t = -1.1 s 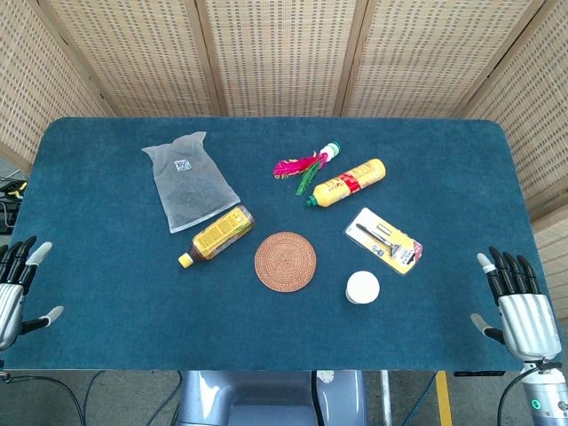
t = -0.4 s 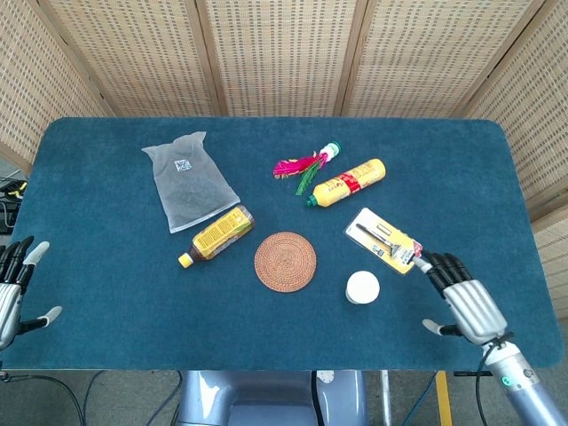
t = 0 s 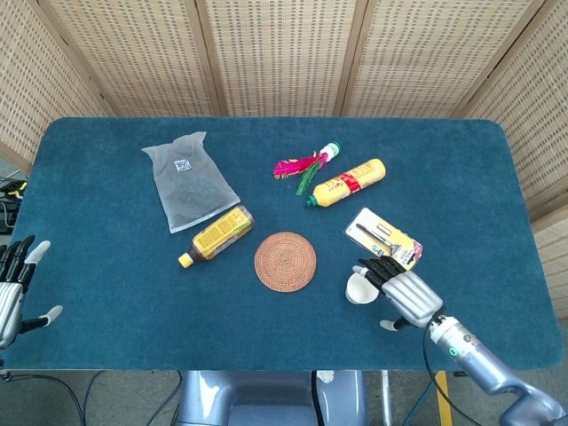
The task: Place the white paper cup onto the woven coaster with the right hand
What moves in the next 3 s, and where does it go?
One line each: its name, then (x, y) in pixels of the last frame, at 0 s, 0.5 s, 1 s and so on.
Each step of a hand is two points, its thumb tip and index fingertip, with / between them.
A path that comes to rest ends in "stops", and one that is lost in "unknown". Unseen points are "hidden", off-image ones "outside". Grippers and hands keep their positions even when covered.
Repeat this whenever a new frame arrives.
white paper cup: (362, 288) (362, 288) (346, 286) (305, 269) (279, 263) stops
right robot hand: (382, 323)/(354, 268) (377, 313)/(350, 267) (351, 297)/(338, 271) (308, 280)/(298, 256) (281, 275)/(271, 245) (306, 274)/(277, 224) (347, 265)/(321, 210)

